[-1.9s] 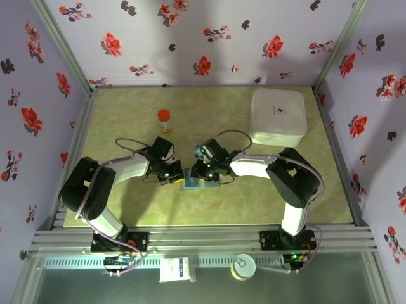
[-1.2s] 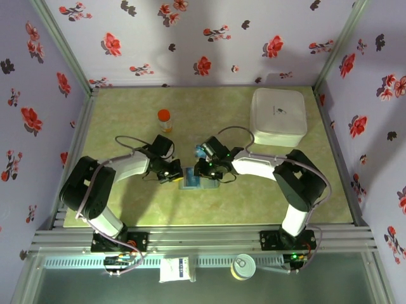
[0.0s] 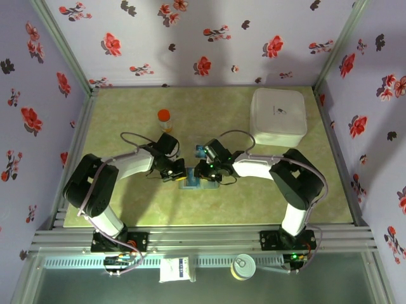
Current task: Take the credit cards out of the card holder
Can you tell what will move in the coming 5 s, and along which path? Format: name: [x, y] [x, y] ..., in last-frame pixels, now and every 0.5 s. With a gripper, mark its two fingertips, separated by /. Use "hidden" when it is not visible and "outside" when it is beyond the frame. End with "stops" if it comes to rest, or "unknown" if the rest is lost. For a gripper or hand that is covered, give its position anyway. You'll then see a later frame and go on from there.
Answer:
robot's right gripper: [196, 175]/[201, 176] [195, 175]/[199, 177] [196, 176]/[198, 177] [199, 176]/[200, 176] [202, 175]/[203, 175] [208, 176]/[208, 176] [203, 173]/[205, 173] [193, 174]/[197, 176] [195, 175]/[199, 176] [197, 172]/[201, 173] [199, 172]/[204, 174]

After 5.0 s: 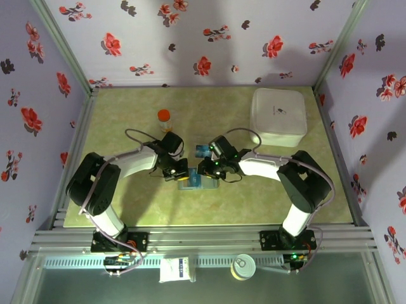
blue credit card: [195, 177] [195, 177] [193, 177] [196, 177] [199, 177] [202, 176] [202, 176] [204, 175] [210, 167] [210, 155] [206, 145]
robot's left gripper: [187, 177]/[187, 177] [186, 178]/[186, 178] [186, 178]/[186, 178] [186, 178]/[186, 178] [186, 178]/[186, 178] [186, 178]/[186, 178] [186, 178]/[186, 178] [186, 178]/[186, 178] [185, 175]/[186, 175] [178, 175]/[179, 175] [172, 173]/[173, 173]
robot's right gripper: [199, 172]/[204, 174] [198, 175]/[202, 176] [196, 175]/[200, 176] [197, 176]/[199, 176] [201, 174]/[202, 175] [206, 173]/[207, 174] [203, 175]/[205, 175] [206, 173]/[207, 174] [211, 168]/[211, 168] [213, 152]/[213, 152] [207, 143]/[207, 143]

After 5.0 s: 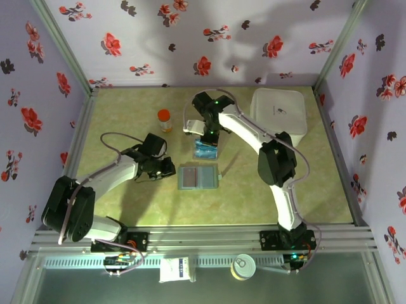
robot's left gripper: [172, 173]/[173, 173] [171, 175]/[172, 174] [174, 176]/[175, 175] [178, 178]/[178, 178] [180, 179]/[180, 179] [181, 177]/[181, 177] [180, 178]/[180, 178] [180, 179]/[180, 179] [180, 179]/[180, 179] [180, 175]/[181, 175] [184, 174]/[189, 172]
robot's right gripper: [207, 143]/[207, 143] [208, 147]/[209, 144] [209, 143]/[211, 140] [203, 154]/[204, 154] [191, 167]/[195, 168] [189, 172]/[193, 173] [189, 175]/[194, 176] [191, 177]/[195, 178] [195, 177]/[199, 178] stops

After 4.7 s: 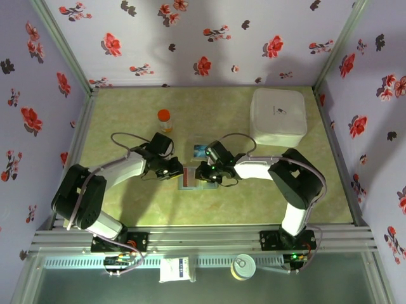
robot's left gripper: [180, 174]/[182, 173] [185, 175]/[190, 172] [186, 176]/[191, 174] [189, 174]/[191, 173] [196, 170]/[199, 168] [203, 175]/[210, 172] [199, 171]/[206, 169] [188, 173]/[191, 172] [183, 175]/[183, 175] stops
robot's right gripper: [197, 177]/[200, 178] [197, 177]/[199, 178] [197, 176]/[199, 177] [196, 176]/[199, 177] [207, 164]/[210, 166] [219, 167]/[224, 168] [216, 169]/[219, 170] [201, 172]/[204, 173] [194, 173]/[198, 173] [192, 174]/[196, 175] [190, 175]/[194, 176]

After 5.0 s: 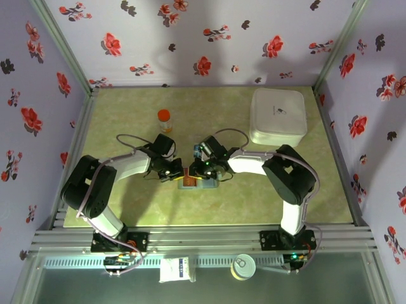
red credit card: [190, 177] [191, 177] [193, 177] [193, 177] [193, 177] [193, 177] [194, 177] [199, 177] [206, 174] [213, 169] [216, 159]
robot's right gripper: [190, 175]/[194, 176] [193, 175]/[196, 176] [192, 171]/[196, 172] [196, 172]/[200, 173] [198, 174]/[202, 176] [197, 175]/[200, 176] [198, 175]/[199, 176] [205, 175]/[206, 176] [209, 173]/[210, 173] [217, 166]/[217, 166] [219, 156]/[219, 156]

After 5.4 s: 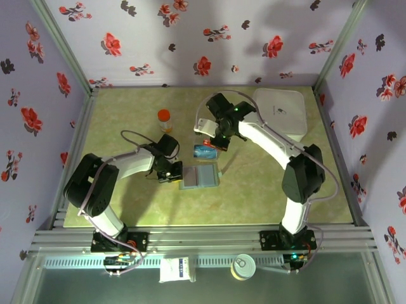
red credit card: [214, 146] [209, 136] [208, 139] [207, 142] stops
robot's right gripper: [215, 143]/[215, 143] [210, 134]/[210, 134] [209, 136]/[209, 136] [209, 139]/[209, 136] [205, 139]/[205, 139] [205, 147]/[205, 147] [207, 134]/[207, 134] [209, 137]/[209, 136] [209, 131]/[210, 130] [202, 150]/[204, 149] [196, 165]/[200, 165]

